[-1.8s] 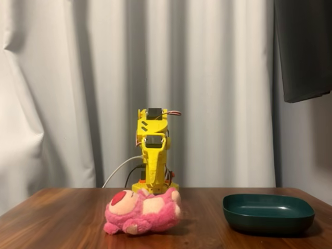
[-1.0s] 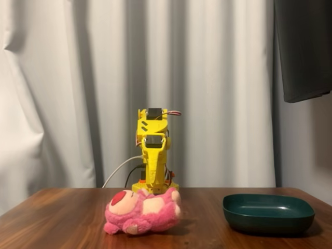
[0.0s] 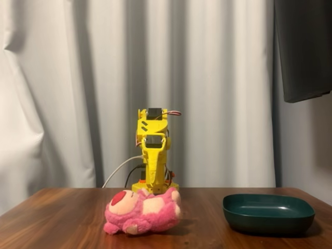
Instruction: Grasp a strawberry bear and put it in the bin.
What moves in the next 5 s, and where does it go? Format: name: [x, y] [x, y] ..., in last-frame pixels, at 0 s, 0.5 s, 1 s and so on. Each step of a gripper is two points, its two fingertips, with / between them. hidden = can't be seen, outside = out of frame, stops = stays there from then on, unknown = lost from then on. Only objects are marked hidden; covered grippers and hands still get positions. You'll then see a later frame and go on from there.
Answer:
pink plush bear: [143, 212] [143, 212] [143, 212] [143, 212] [143, 212] [143, 212] [143, 212] [144, 213] [143, 212] [146, 205] [168, 173]
yellow robot gripper: [154, 186]/[153, 185] [154, 186]/[154, 185] [153, 180]/[153, 179] [149, 160]/[148, 158] [147, 169]/[145, 164] [145, 178]/[142, 171] [146, 191]/[143, 182] [143, 203]/[140, 199] [141, 207]/[138, 208] [143, 202]/[140, 205] [163, 170]/[164, 171]

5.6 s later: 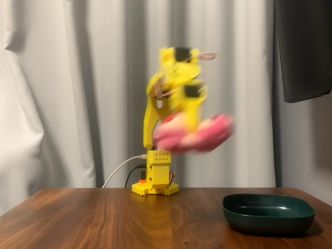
pink plush bear: [193, 134] [223, 138] [253, 142] [253, 155] [262, 186] [264, 198] [265, 202] stops
yellow robot gripper: [188, 131]/[192, 131] [217, 137]/[225, 135] [246, 144]/[259, 139] [245, 158]/[258, 153] [248, 164]/[272, 150] [226, 153]/[235, 148] [181, 142]/[182, 141] [151, 169]/[151, 168] [149, 185]/[149, 184] stops

